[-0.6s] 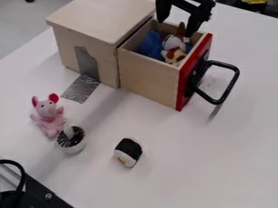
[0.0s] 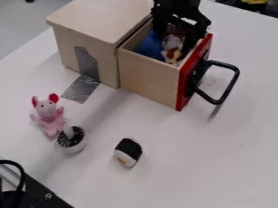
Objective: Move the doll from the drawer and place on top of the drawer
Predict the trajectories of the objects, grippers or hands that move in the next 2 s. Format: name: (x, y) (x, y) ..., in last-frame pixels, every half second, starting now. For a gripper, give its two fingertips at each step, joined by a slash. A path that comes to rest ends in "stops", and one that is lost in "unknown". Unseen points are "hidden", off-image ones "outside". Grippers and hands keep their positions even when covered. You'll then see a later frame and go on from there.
brown and white plush dog: (174, 48) (169, 51) (167, 44) hidden hidden
black robot gripper: (159, 38)/(185, 53) (157, 53)/(177, 63) (157, 45)/(172, 52) outside outside

